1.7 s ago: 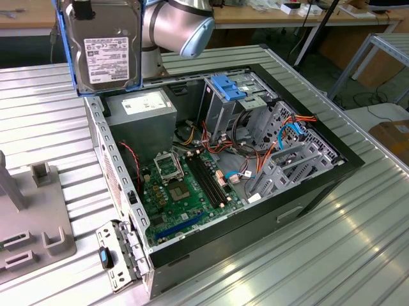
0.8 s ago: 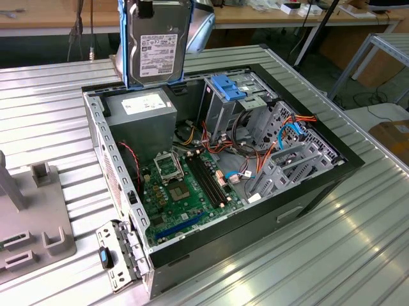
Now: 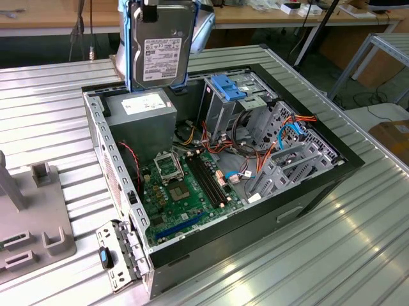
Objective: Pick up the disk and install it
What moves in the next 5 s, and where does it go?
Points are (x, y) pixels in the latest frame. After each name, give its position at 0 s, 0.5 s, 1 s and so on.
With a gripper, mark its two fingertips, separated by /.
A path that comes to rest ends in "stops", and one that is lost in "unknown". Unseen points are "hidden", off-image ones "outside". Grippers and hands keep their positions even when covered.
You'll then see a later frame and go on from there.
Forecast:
hard disk in blue caddy: (162, 44) (170, 53) (176, 62) (182, 70) (184, 72) (186, 75) (188, 77) (193, 77) (200, 76) stops
gripper: (145, 14)/(151, 23) (151, 22)/(158, 31) (157, 30)/(165, 40) (164, 39)/(172, 50) (169, 45)/(177, 56) (170, 46)/(178, 58) (170, 46)/(178, 58) (176, 46)/(185, 57) (183, 45)/(192, 56) stops

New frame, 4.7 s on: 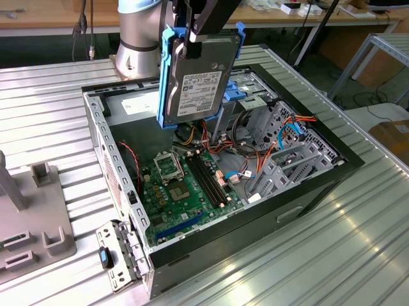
hard disk in blue caddy: (200, 76) (205, 77) (210, 78) (215, 79) (223, 78) (225, 77) (225, 77) (226, 78) (233, 77) (240, 80) (248, 89)
gripper: (183, 45)/(192, 56) (185, 46)/(194, 58) (189, 50)/(198, 62) (197, 49)/(207, 61) (208, 48)/(218, 59) (212, 48)/(221, 59) (212, 48)/(221, 59) (212, 48)/(222, 59) (221, 47)/(231, 58) (228, 49)/(238, 60) (237, 59)/(248, 71)

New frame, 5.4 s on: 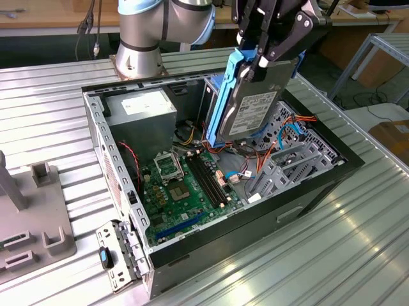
hard disk in blue caddy: (254, 96) (266, 96) (277, 102) (287, 111) (298, 114) (307, 114) (314, 113) (316, 112) stops
gripper: (244, 65)/(255, 78) (257, 64)/(269, 76) (274, 76)/(287, 89) (284, 81)/(297, 94) (297, 87)/(310, 100) (311, 86)/(324, 98) (315, 86)/(328, 98) (318, 86)/(330, 97) stops

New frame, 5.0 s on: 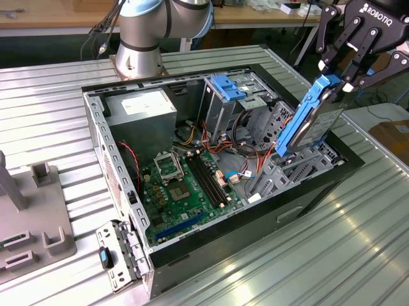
hard disk in blue caddy: (319, 113) (319, 114) (318, 114) (318, 115) (318, 116) (315, 120) (314, 121) (313, 123) (312, 126) (309, 130) (306, 135)
gripper: (320, 86)/(333, 98) (320, 87)/(332, 98) (320, 87)/(332, 99) (319, 89)/(331, 100) (318, 91)/(330, 103) (316, 95)/(328, 106) (315, 96)/(327, 108) (313, 99)/(325, 110) (312, 101)/(324, 113) (310, 107)/(321, 118) (307, 112)/(318, 123)

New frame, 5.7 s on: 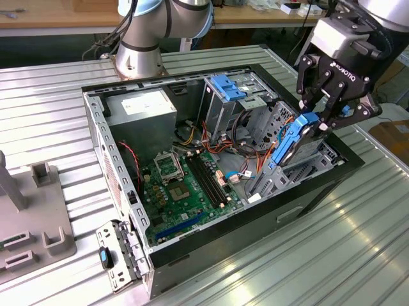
hard disk in blue caddy: (302, 142) (297, 149) (293, 156) (289, 163) (285, 170) stops
gripper: (302, 121)/(313, 132) (300, 125)/(310, 136) (298, 128)/(308, 139) (296, 125)/(311, 141) (296, 125)/(311, 141) (300, 123)/(315, 140) (301, 124)/(316, 140) (300, 125)/(315, 141) (299, 125)/(314, 141) (297, 129)/(312, 145) (294, 133)/(308, 149)

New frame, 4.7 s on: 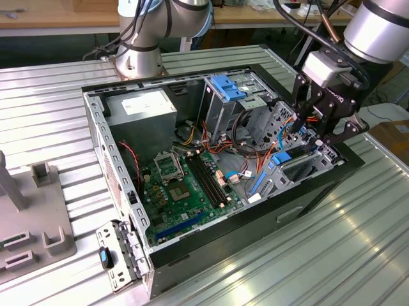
gripper: (296, 130)/(310, 146) (293, 132)/(306, 148) (292, 132)/(306, 147) (292, 132)/(306, 147) (293, 131)/(307, 147) (305, 124)/(319, 139) (302, 128)/(316, 143) (302, 128)/(316, 143) (305, 133)/(312, 140) (307, 135)/(309, 137) (308, 135)/(310, 137)

